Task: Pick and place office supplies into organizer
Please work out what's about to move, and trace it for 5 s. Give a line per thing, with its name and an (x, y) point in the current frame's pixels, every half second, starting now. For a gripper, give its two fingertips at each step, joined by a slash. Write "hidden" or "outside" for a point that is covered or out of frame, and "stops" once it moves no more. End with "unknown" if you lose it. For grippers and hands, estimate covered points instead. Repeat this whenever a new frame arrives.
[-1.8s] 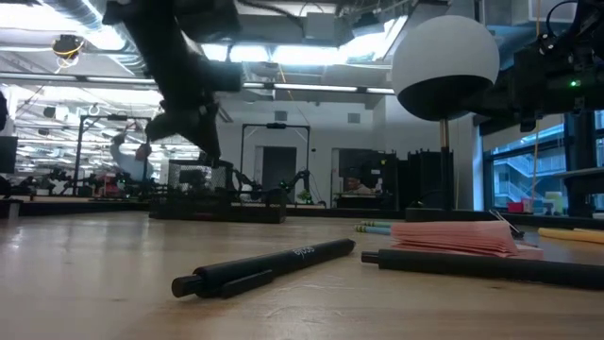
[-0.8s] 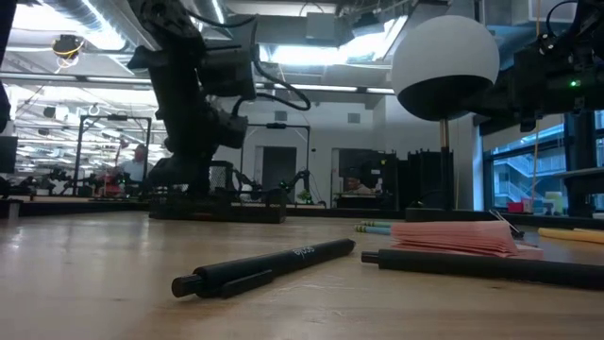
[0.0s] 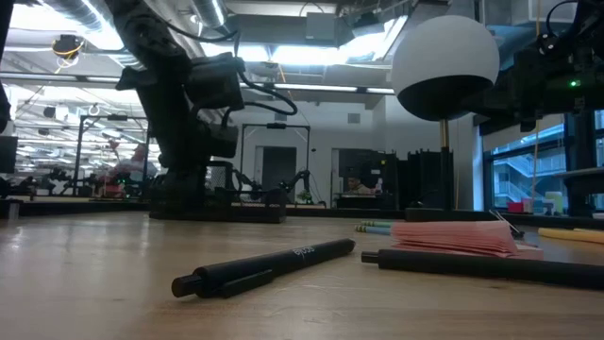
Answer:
black pen with white logo: (265, 267) (265, 267) (265, 267) (265, 267) (265, 267) (265, 267) (265, 267) (264, 267) (261, 265) (262, 252) (284, 240)
robot's left gripper: (196, 209)/(196, 209) (203, 199)/(201, 205) (205, 195)/(201, 203) (223, 157)/(222, 162) (289, 74)/(279, 70) (317, 120)/(299, 109) (319, 163)/(323, 156) (287, 231)/(288, 225) (284, 259)/(286, 258) (237, 265)/(233, 268) (260, 250)/(257, 251)

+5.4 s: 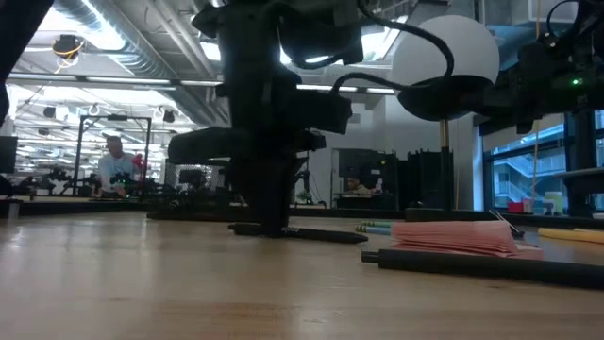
black pen with white logo: (298, 233) (274, 230) (272, 230) (266, 216) (255, 192) (245, 169) (231, 134) (216, 116) (205, 126) (193, 134) (181, 146)
robot's left gripper: (272, 236)/(270, 237) (251, 230)/(249, 231) (248, 243)/(236, 247) (246, 245)/(244, 245) (248, 221)/(246, 222) (237, 177)/(235, 178) (207, 102)/(206, 103) (205, 110)/(203, 111) (196, 116)/(194, 117) (177, 128)/(176, 129) (166, 136)/(164, 136)

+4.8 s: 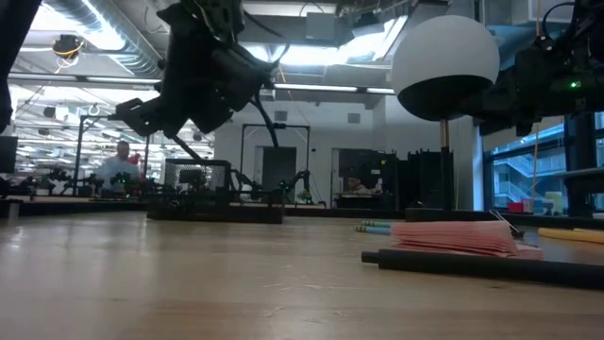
black pen with white logo: (180, 143) (181, 152) (184, 169) (183, 171) (195, 179) (201, 184) stops
robot's left gripper: (169, 133)/(167, 134) (167, 139)/(165, 140) (169, 152)/(167, 153) (174, 150)/(165, 154) (195, 123)/(188, 129) (229, 70)/(228, 71) (230, 57)/(226, 51) (217, 72)/(210, 67) (217, 73)/(210, 68) (214, 82)/(206, 78) (213, 85)/(205, 81)
robot's right gripper: (461, 104)/(463, 109) (461, 104)/(463, 108) (461, 105)/(463, 108) (461, 105)/(463, 108) (461, 105)/(463, 108) (461, 105)/(461, 109) (462, 104)/(461, 108) (475, 93)/(469, 98) (465, 127)/(459, 131) (475, 160)/(470, 164) (480, 160)/(466, 167)

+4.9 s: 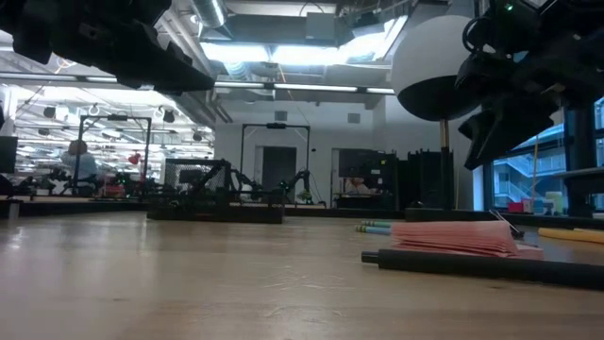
black binder clip: (508, 229) (508, 229) (508, 229) (511, 229) (513, 229) (518, 228) (526, 228) stops
robot's left gripper: (213, 85)/(205, 81) (212, 88)/(204, 83) (209, 102)/(202, 99) stops
robot's right gripper: (481, 160)/(469, 166) (492, 167)/(475, 177) (506, 216)/(488, 220) (507, 229)/(497, 230) (503, 228)/(499, 229) (509, 228)/(505, 228) (505, 215)/(501, 216) (510, 213)/(506, 214) (510, 212)/(506, 214) (518, 211)/(509, 216) (528, 219)/(519, 222)

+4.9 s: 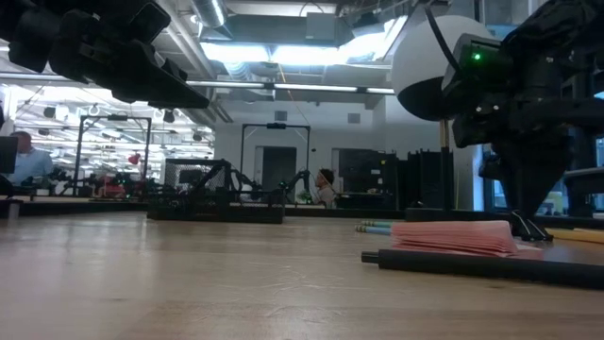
black binder clip: (529, 228) (528, 228) (492, 216) (371, 161) (261, 126) (204, 166) (200, 187) hidden hidden hidden hidden
robot's left gripper: (208, 104)/(200, 101) (208, 104)/(200, 101) (207, 104)/(200, 101) (208, 105)/(201, 101) (215, 90)/(209, 88) (215, 90)/(209, 87) (215, 90)/(209, 87) (215, 90)/(209, 87) (214, 94)/(207, 90) (210, 103)/(204, 100) (210, 103)/(204, 101)
robot's right gripper: (528, 218)/(519, 222) (525, 219)/(522, 220) (489, 207)/(489, 207) (359, 96)/(359, 96) (258, 118)/(258, 118) (204, 157)/(204, 157) (207, 183)/(208, 183) (213, 181)/(217, 179) (315, 166)/(317, 166) (354, 192)/(357, 194) (345, 185)/(348, 189)

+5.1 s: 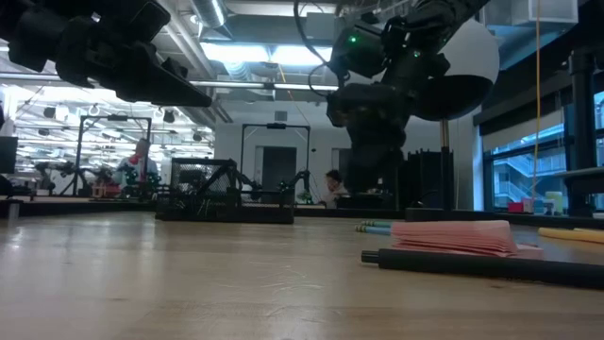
blue pencil: (438, 233) (438, 233) (438, 233) (438, 233) (438, 233) (438, 233) (438, 233) (439, 233) (442, 233) (445, 233) (464, 233)
robot's right gripper: (345, 185)/(349, 190) (347, 186)/(351, 192) (360, 191)/(368, 198) (353, 204)/(364, 208) (348, 225)/(359, 226) (350, 231)/(359, 230) (355, 232)/(360, 230) (362, 242)/(364, 242) (363, 241)/(363, 241) (368, 240)/(369, 240) (384, 244)/(384, 243)

